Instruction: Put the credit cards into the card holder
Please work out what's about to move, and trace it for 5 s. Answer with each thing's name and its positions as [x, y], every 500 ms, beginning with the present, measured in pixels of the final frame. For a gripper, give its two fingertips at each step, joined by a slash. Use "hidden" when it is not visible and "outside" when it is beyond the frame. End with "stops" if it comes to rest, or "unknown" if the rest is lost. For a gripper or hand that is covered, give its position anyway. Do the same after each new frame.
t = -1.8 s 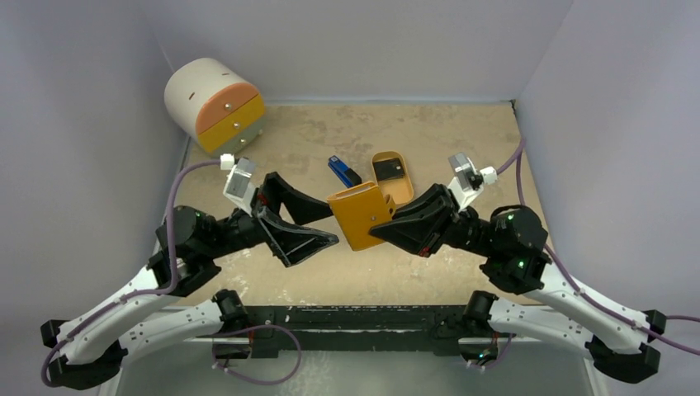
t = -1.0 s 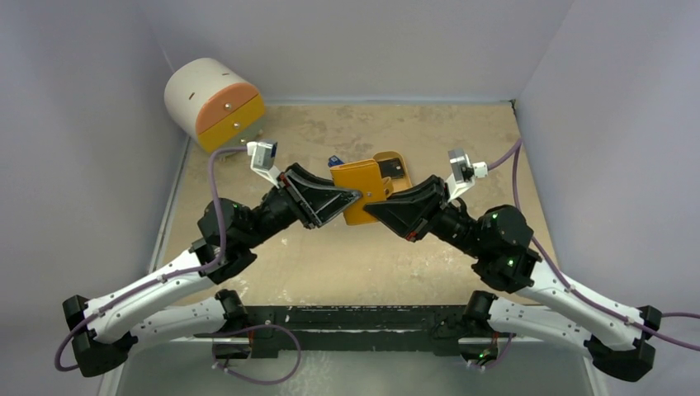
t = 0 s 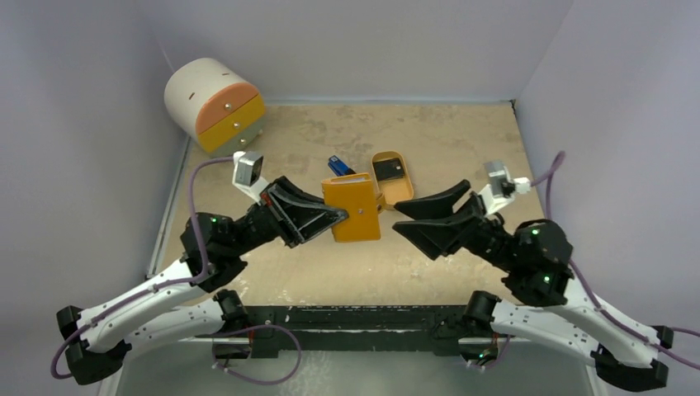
orange card holder: [352, 208] [354, 220] [354, 229] [351, 225] [351, 209] [351, 199] stops
robot's left gripper: [348, 208]/[348, 210] [352, 229]/[351, 232] [351, 230]/[349, 233] [345, 226]/[343, 228] [348, 209]/[347, 211] [346, 199]/[347, 201] stops
robot's right gripper: [391, 221]/[392, 203] [384, 216]/[384, 202] [376, 212]/[377, 207] [387, 222]/[391, 212] [398, 224]/[401, 206] [385, 200]/[392, 188] [371, 199]/[380, 190] [376, 198]/[381, 194] [382, 194]/[383, 193] stops

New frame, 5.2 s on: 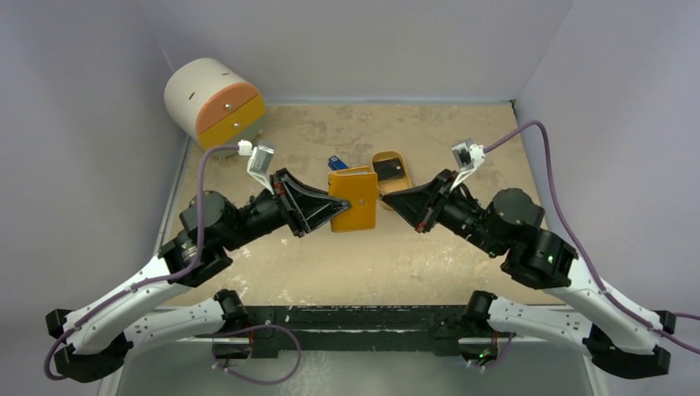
orange card holder: [353, 199] [358, 192] [365, 188] [365, 190] [346, 183] [331, 177] stops
robot's left gripper: [348, 200]/[349, 202] [351, 189]/[353, 190] [360, 185]/[362, 186] [361, 190]/[363, 191] [339, 180]/[342, 181] [325, 175]/[328, 176] stops
robot's right gripper: [383, 194]/[383, 194] [393, 198]/[393, 198] [382, 193]/[382, 193] [380, 197]/[380, 197] [363, 184]/[363, 184] [353, 173]/[353, 173] [351, 175]/[351, 175] [346, 175]/[346, 175] [342, 174]/[342, 174] stops

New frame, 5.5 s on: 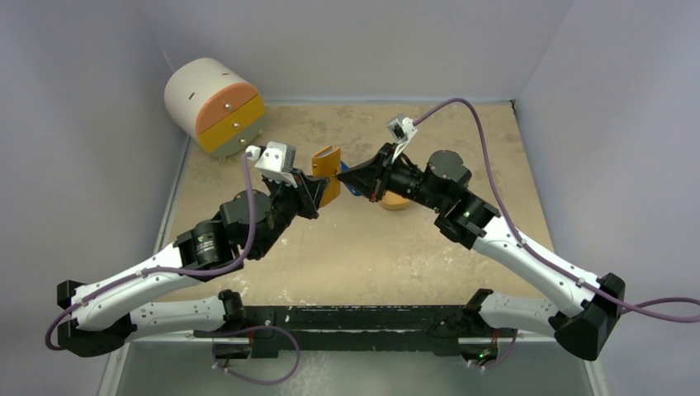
orange card holder: [327, 176] [327, 176] [326, 175] [326, 174] [326, 173] [329, 174] [330, 173] [331, 172] [335, 193] [341, 217] [363, 249]
robot's left gripper: [326, 177]/[329, 178] [327, 177]/[330, 178] [327, 175]/[330, 176] [326, 175]/[329, 176] [328, 175]/[331, 175] [329, 174]/[332, 175] [329, 175]/[333, 176] [336, 177]/[339, 178] [335, 176]/[338, 177] [342, 225]/[345, 225] [361, 249]/[363, 249]
robot's right gripper: [339, 174]/[339, 174] [338, 173]/[338, 173] [336, 171]/[336, 171] [336, 172]/[336, 172] [335, 172]/[335, 172] [338, 173]/[338, 173] [337, 173]/[337, 173] [337, 172]/[337, 172] [334, 191]/[346, 176] [382, 188]/[403, 174] [381, 202]/[404, 196]

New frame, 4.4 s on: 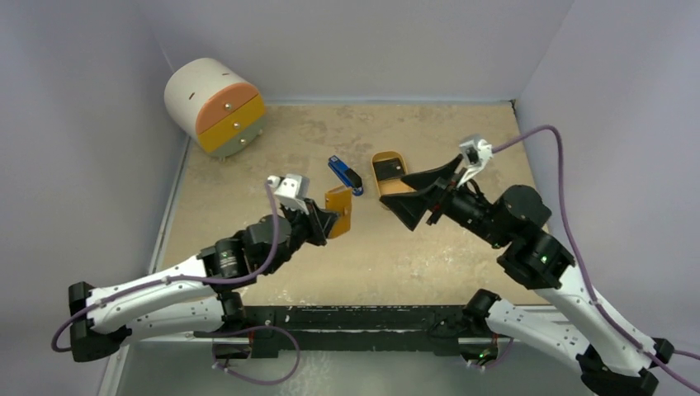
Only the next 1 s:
orange card holder: [338, 212] [362, 248] [370, 250]
robot's left gripper: [336, 212]/[339, 213] [358, 248]/[360, 249] [365, 249]/[368, 249]
robot's right gripper: [379, 193]/[398, 176] [378, 203]/[402, 196] [385, 206]/[409, 201]

